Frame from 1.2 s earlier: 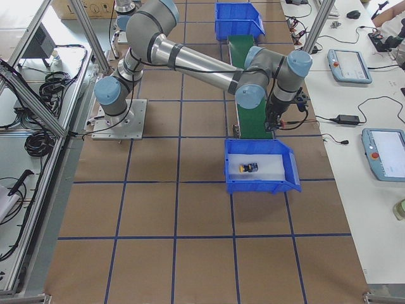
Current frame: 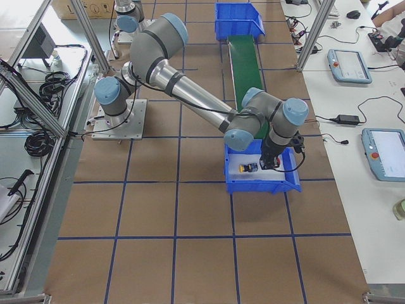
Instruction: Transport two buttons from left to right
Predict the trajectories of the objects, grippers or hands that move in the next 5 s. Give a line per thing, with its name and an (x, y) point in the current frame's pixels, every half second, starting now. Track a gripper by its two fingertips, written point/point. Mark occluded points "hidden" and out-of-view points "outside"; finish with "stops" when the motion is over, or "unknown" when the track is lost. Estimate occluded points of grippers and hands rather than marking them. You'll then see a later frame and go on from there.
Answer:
robot gripper: (266, 168)/(266, 161) (267, 169)/(266, 161) (267, 167)/(266, 159) (262, 130)/(259, 119) (257, 94)/(252, 80) (250, 74)/(245, 59) (241, 65)/(238, 51) (235, 59)/(232, 46) (229, 58)/(227, 45) stops

